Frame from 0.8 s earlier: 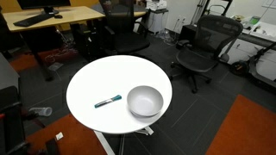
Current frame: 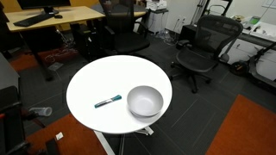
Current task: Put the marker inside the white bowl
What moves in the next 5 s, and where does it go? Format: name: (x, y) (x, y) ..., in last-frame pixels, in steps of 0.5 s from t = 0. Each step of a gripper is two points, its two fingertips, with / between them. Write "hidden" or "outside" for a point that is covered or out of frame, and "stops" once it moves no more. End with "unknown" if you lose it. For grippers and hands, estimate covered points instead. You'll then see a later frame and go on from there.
gripper: outside/(5, 21) (11, 31)/(19, 27) (32, 49)/(35, 41) (54, 64)/(54, 54) (69, 78)/(68, 66) (72, 84)/(71, 71) (73, 85)/(72, 72) (86, 93)/(84, 80) (98, 102)/(95, 88) (102, 102)/(99, 89) (107, 104)/(103, 92)

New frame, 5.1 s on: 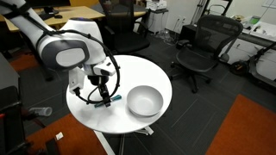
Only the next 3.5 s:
teal-capped marker: (108, 101) (108, 101) (108, 102) (108, 101) (111, 91) (125, 83) (140, 85) (144, 93)
gripper: (108, 105)/(104, 93) (111, 107)/(107, 97) (112, 105)/(110, 101) (111, 103)/(110, 101) (113, 92)/(112, 89) (128, 83)/(127, 81) (144, 85)/(142, 83) (148, 96)/(146, 93)

